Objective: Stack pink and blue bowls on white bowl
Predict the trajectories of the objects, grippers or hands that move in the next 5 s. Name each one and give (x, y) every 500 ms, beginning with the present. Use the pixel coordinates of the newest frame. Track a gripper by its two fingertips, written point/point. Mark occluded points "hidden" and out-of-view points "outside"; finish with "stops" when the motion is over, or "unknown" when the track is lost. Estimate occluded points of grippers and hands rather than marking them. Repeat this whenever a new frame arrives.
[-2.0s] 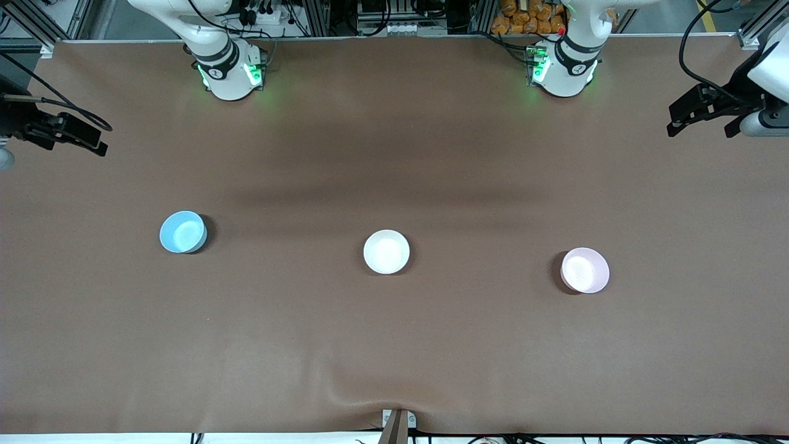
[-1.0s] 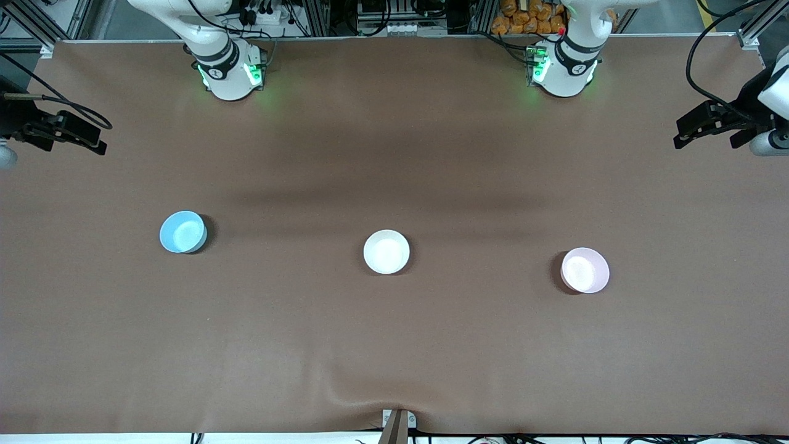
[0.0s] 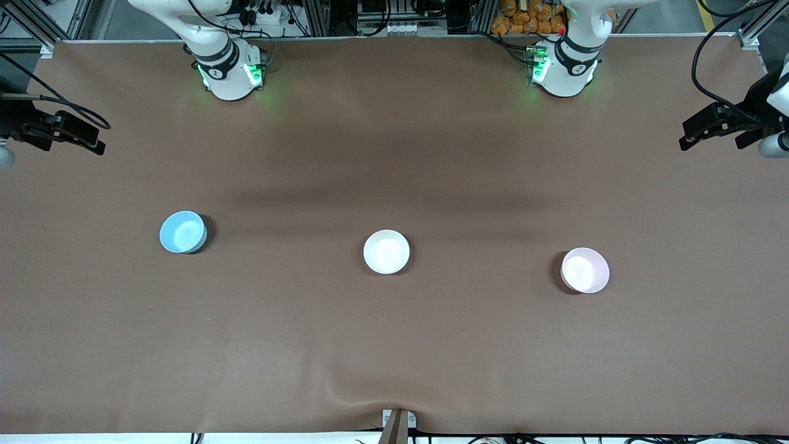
pink bowl: (584, 270) (584, 270) (584, 270) (584, 270) (584, 270) (584, 270) (584, 270) (583, 271) (558, 266) (504, 252) (459, 244)
robot's left gripper: (684, 147)/(735, 144) (683, 160)/(733, 157) (666, 206)/(711, 203) (632, 245)/(669, 241) (614, 261)/(648, 257) (598, 266)/(620, 262) (595, 267)/(610, 265) (604, 271)/(604, 271) (593, 266)/(594, 266) (543, 256)/(544, 256) (466, 239)/(467, 239)

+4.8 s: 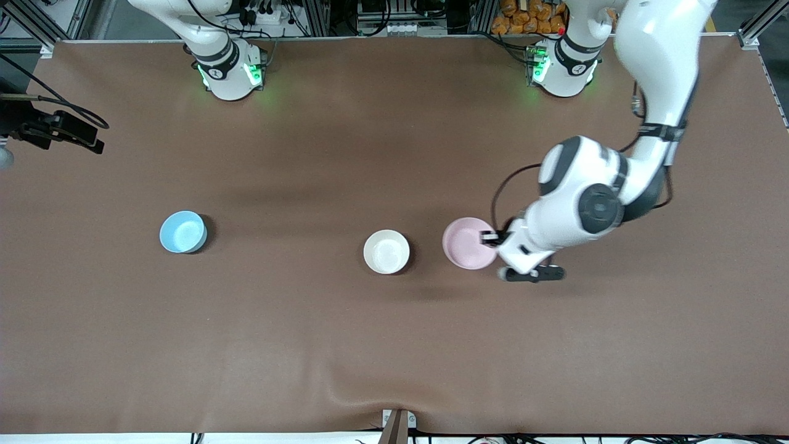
pink bowl: (470, 243) (441, 245) (413, 246) (386, 248) stops
blue bowl: (182, 232) (182, 232) (182, 232) (182, 232) (182, 232) (182, 232) (182, 232) (182, 232) (182, 232) (187, 232) (224, 231)
robot's left gripper: (493, 244)/(494, 244) (432, 243)/(433, 242) (410, 247)/(411, 247) (404, 246)/(405, 246) (404, 246)/(404, 246) (395, 247)/(413, 246) (415, 261)/(450, 259) (506, 252)/(549, 249) (597, 214)/(646, 210) (642, 190)/(692, 184) (679, 180)/(730, 172)
robot's right gripper: (51, 145)/(100, 148) (51, 145)/(100, 148) (44, 144)/(92, 149) (43, 156)/(91, 162) (63, 198)/(105, 200) (103, 228)/(138, 228) (135, 235)/(163, 236) (142, 235)/(159, 235) (153, 233)/(166, 233) (163, 232)/(163, 232) (194, 231)/(195, 231)

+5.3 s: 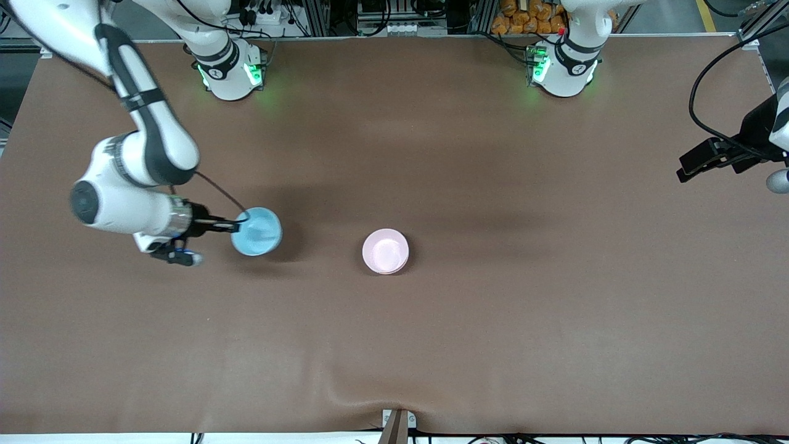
blue bowl: (256, 231) (319, 230) (355, 235) (377, 243) (386, 247) stops
robot's left gripper: (682, 178)/(732, 169) (684, 174)/(734, 165) (683, 174)/(733, 165) (681, 174)/(731, 165) (676, 174)/(726, 166) (675, 174)/(724, 166) (674, 174)/(723, 166) (673, 174)/(722, 166) (663, 172)/(713, 165) (665, 161)/(716, 155) (666, 160)/(718, 155)
robot's right gripper: (236, 227)/(236, 227) (302, 222)/(302, 222) (360, 220)/(361, 221) (364, 231)/(364, 231) (368, 235)/(372, 238) (342, 228)/(366, 248) (224, 252)/(257, 265) (80, 248)/(124, 245) (50, 174)/(98, 175) (66, 159)/(115, 158) (66, 163)/(116, 160)

